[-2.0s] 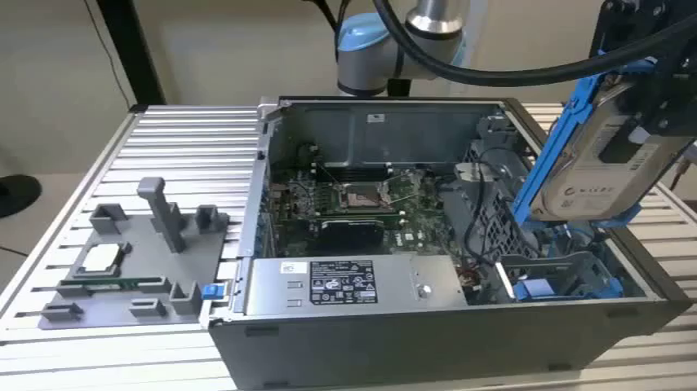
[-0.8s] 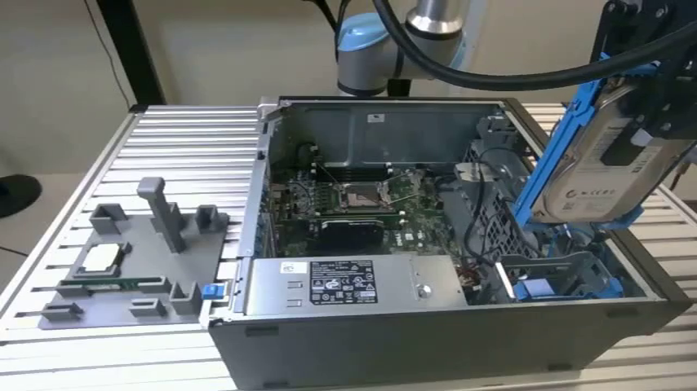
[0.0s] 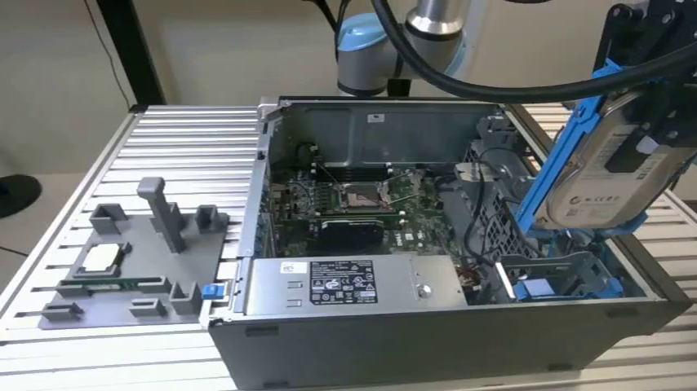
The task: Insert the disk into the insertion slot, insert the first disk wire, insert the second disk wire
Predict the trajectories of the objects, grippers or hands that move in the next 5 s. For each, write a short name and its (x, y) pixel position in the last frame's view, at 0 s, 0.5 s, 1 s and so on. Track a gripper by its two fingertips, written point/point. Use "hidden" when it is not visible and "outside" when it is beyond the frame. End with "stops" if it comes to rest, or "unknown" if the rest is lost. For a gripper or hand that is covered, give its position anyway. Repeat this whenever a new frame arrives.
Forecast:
hard disk in blue caddy: (615, 159) (615, 164) (614, 169) (613, 173) (612, 175) (612, 175) (612, 176) (612, 178) (611, 182) (611, 186) (608, 190)
gripper: (609, 159)/(609, 159) (608, 165)/(608, 165) (606, 172)/(606, 172) (604, 176)/(604, 176) (603, 177)/(603, 177) (603, 177)/(603, 177) (603, 177)/(603, 177) (601, 180)/(601, 180) (601, 184)/(601, 184) (601, 188)/(601, 188) (598, 192)/(598, 192)

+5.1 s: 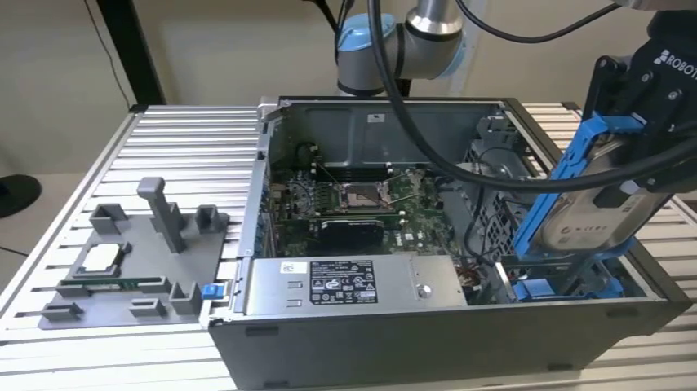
hard disk in blue caddy: (608, 191) (606, 196) (604, 200) (602, 203) (600, 204) (599, 206) (598, 207) (597, 209) (596, 211) stops
gripper: (597, 193)/(597, 193) (595, 196)/(595, 196) (592, 199)/(592, 199) (590, 202)/(590, 202) (589, 205)/(589, 205) (588, 205)/(588, 205) (588, 206)/(588, 206) (587, 207)/(587, 207) (584, 210)/(584, 210) (584, 213)/(584, 213) (581, 215)/(581, 215)

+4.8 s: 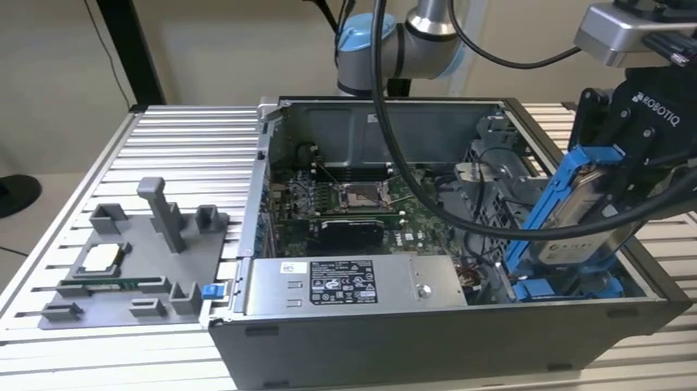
hard disk in blue caddy: (594, 214) (592, 217) (590, 220) (588, 223) (585, 228) (581, 234) (579, 239) (577, 241) (568, 256) (547, 292) (547, 293)
gripper: (582, 214)/(582, 214) (580, 217)/(580, 217) (580, 218)/(580, 218) (578, 221)/(578, 221) (574, 226)/(574, 226) (569, 232)/(569, 232) (565, 237)/(565, 237) (564, 238)/(564, 238) (564, 238)/(564, 238) (550, 200)/(596, 266) (550, 199)/(597, 266)

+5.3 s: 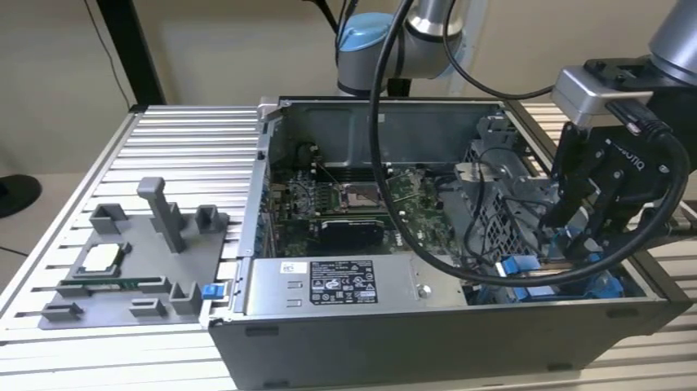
gripper: (550, 199)/(597, 266) (556, 188)/(606, 255) (556, 179)/(606, 244) (549, 175)/(598, 236) (549, 179)/(601, 238) (545, 180)/(594, 237) (542, 179)/(591, 235) stops

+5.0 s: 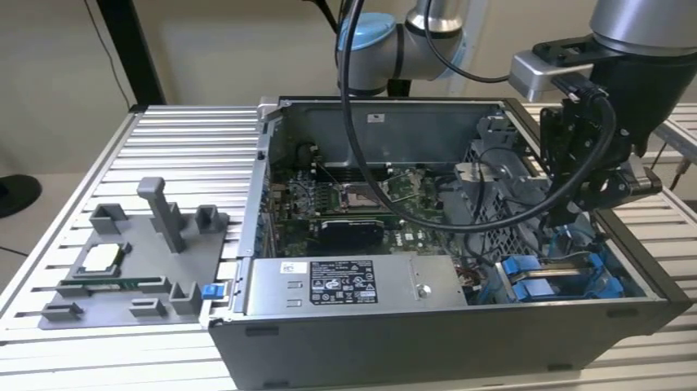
gripper: (541, 178)/(589, 234) (540, 177)/(586, 233) (557, 212)/(557, 212) (556, 212)/(556, 212) (556, 213)/(556, 213) (557, 214)/(557, 214) (562, 216)/(562, 216) (570, 222)/(570, 222) (577, 232)/(577, 232) (584, 241)/(584, 241) (584, 243)/(584, 243)

